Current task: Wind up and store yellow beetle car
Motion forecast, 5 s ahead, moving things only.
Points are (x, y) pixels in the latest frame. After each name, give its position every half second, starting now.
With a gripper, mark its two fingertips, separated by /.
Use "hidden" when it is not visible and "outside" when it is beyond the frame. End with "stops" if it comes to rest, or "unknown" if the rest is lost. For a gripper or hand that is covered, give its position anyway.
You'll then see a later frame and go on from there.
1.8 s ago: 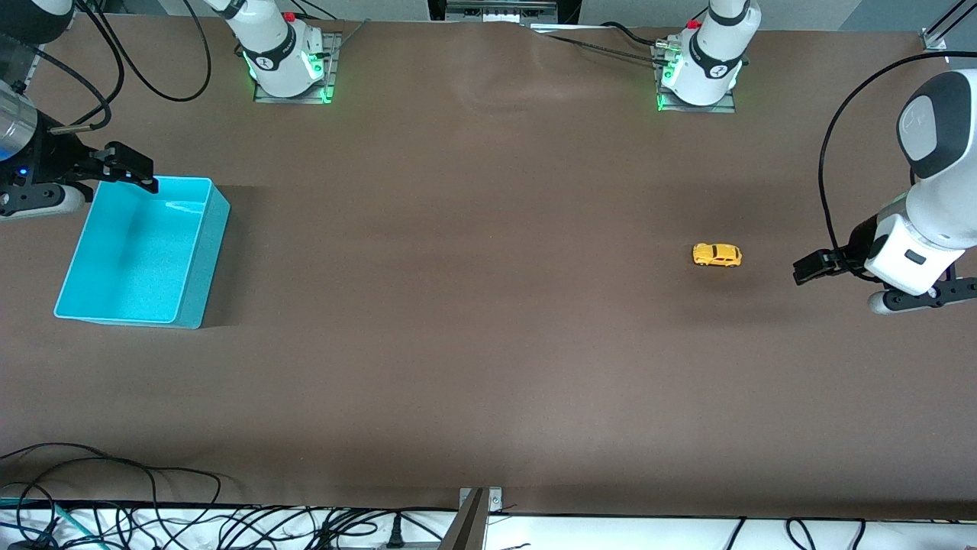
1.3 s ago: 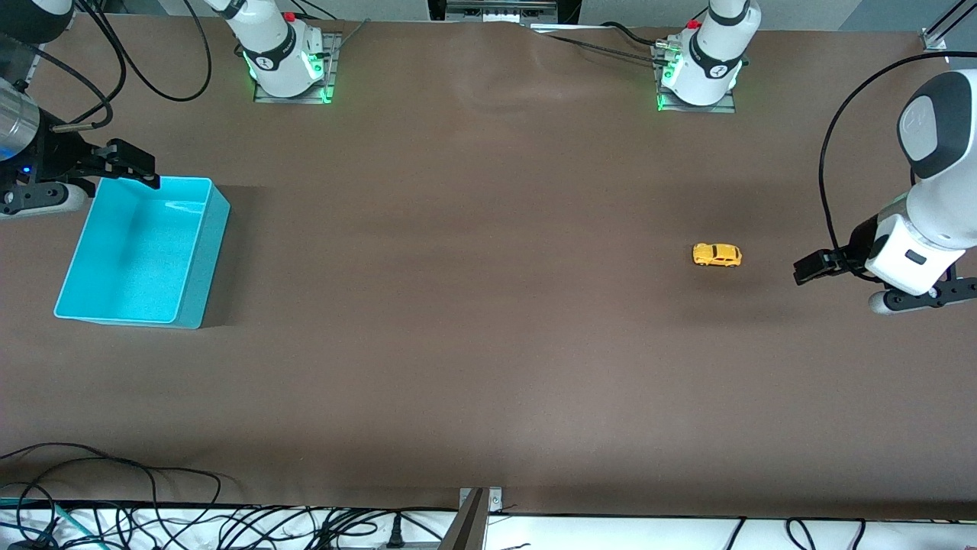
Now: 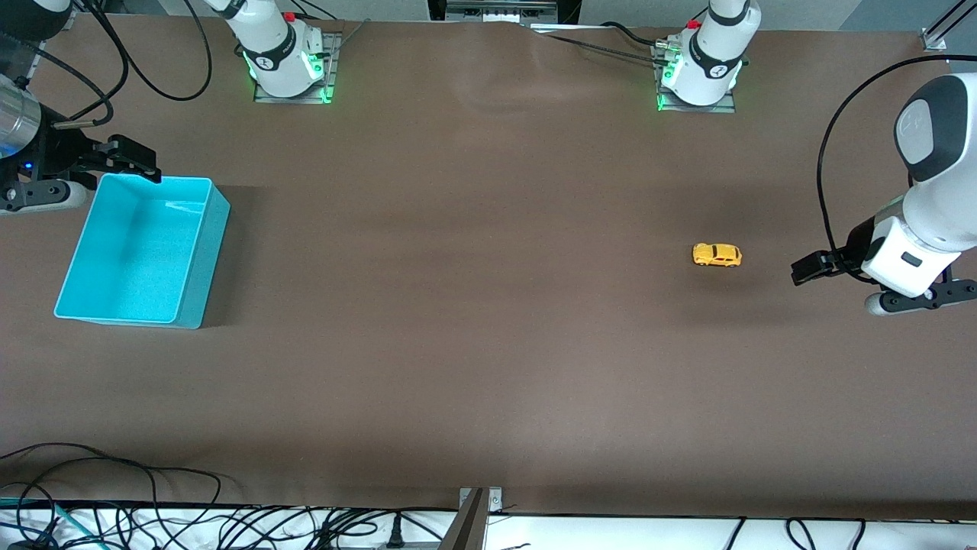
robot's left gripper: (796, 279)/(847, 271) (796, 279)/(848, 271) (796, 279)/(848, 271) (802, 288)/(843, 262) (770, 287)/(789, 245) (754, 291)/(758, 248) (734, 283)/(732, 244) (725, 275)/(722, 237) (722, 272)/(718, 235) (720, 268)/(717, 234) (719, 264)/(717, 241)

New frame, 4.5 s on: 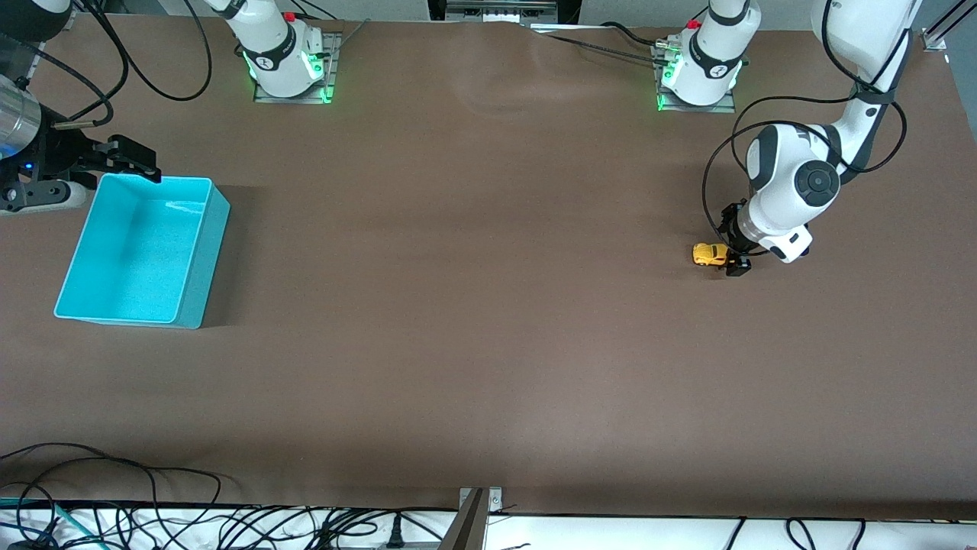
yellow beetle toy car: (716, 255) (716, 255) (703, 252) (679, 247) (677, 251) (682, 257) (696, 261) (718, 263) (741, 266) (743, 266) (686, 261)
robot's left gripper: (720, 268)/(717, 234) (719, 263)/(717, 242) (710, 259)/(709, 244) (678, 253)/(678, 237) (669, 258)/(669, 242) (672, 264)/(671, 248) (706, 268)/(704, 253) (736, 270)/(734, 255) (747, 271)/(745, 256) (747, 272)/(745, 255) (746, 281)/(744, 250)

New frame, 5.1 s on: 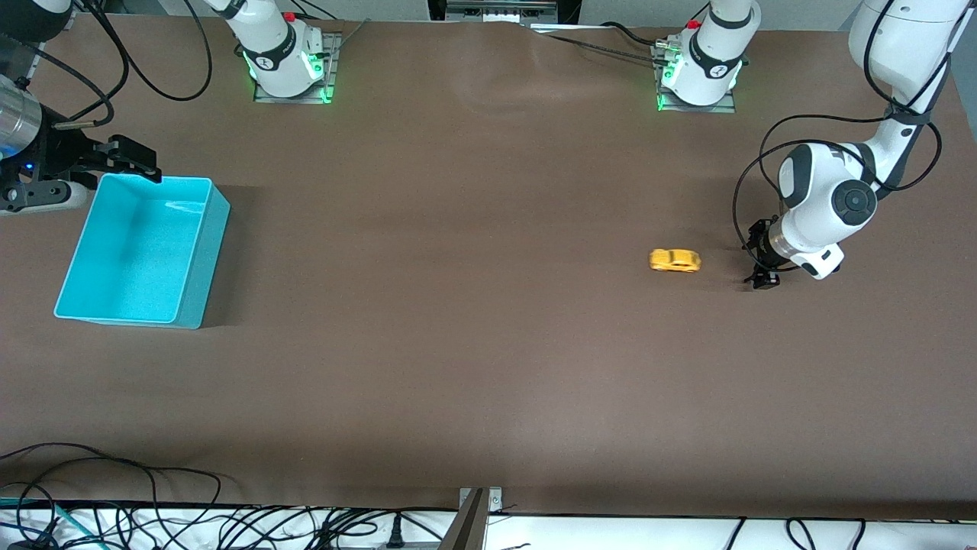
yellow beetle toy car: (675, 260) (498, 254) (295, 252) (253, 257) stops
robot's left gripper: (747, 281)/(744, 250) (759, 292)/(756, 258) (796, 307)/(793, 264) (820, 317)/(827, 271) (828, 306)/(862, 271) (823, 297)/(873, 279) (813, 294)/(865, 279) (812, 295)/(863, 280) stops
robot's right gripper: (98, 183)/(156, 177) (98, 183)/(156, 177) (97, 183)/(156, 177) (104, 186)/(162, 179) (118, 195)/(175, 186) (154, 229)/(206, 219) (177, 241)/(223, 226) (201, 258)/(230, 225) (232, 276)/(245, 238) (247, 268)/(257, 232) (258, 261)/(261, 243)

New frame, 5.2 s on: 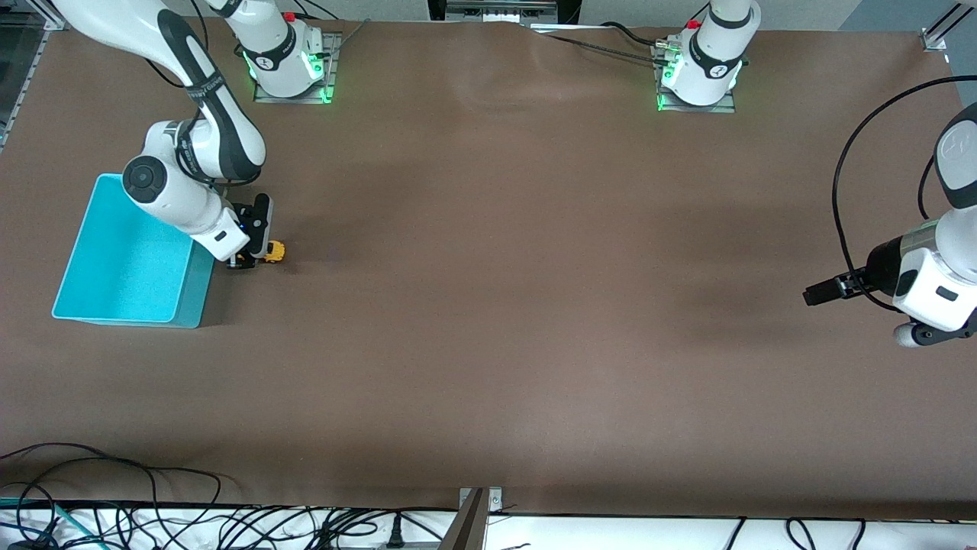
yellow beetle toy car: (261, 251) (241, 221) (192, 201) (150, 211) (145, 226) (154, 229) stops
robot's right gripper: (259, 259)/(262, 241) (245, 233)/(247, 214) (192, 213)/(190, 192) (144, 227)/(138, 209) (149, 233)/(140, 218) (160, 237)/(151, 222) (161, 244)/(145, 217) (142, 240)/(125, 204) (126, 217)/(108, 179) (103, 229)/(109, 182) (121, 232)/(158, 194)

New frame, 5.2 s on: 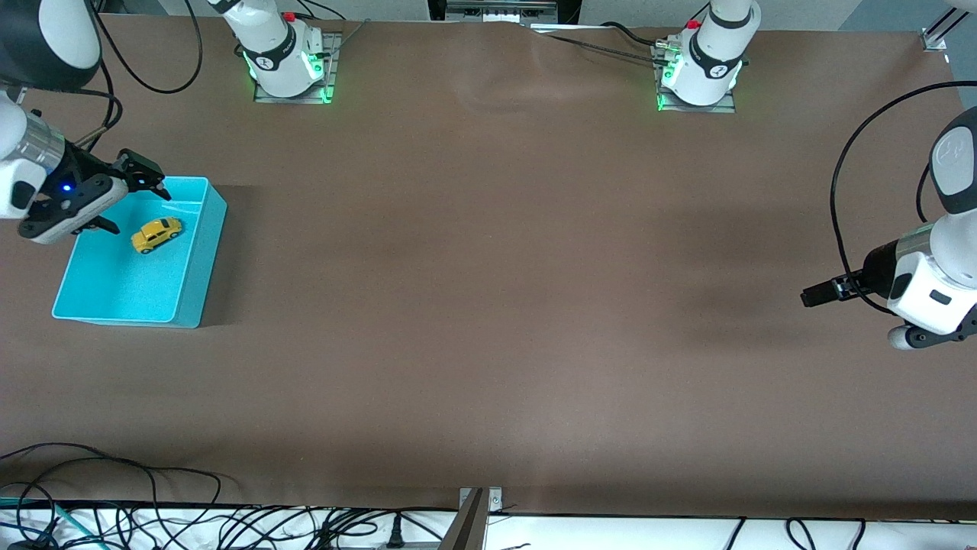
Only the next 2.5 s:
robot's left gripper: (805, 299)/(855, 285) (810, 292)/(862, 280) (827, 257)/(885, 246) (809, 249)/(866, 238) (808, 244)/(864, 233) unknown
robot's right gripper: (118, 227)/(164, 197) (107, 194)/(163, 184) (102, 179)/(162, 174) (109, 180)/(168, 177) (114, 175)/(173, 171) unknown

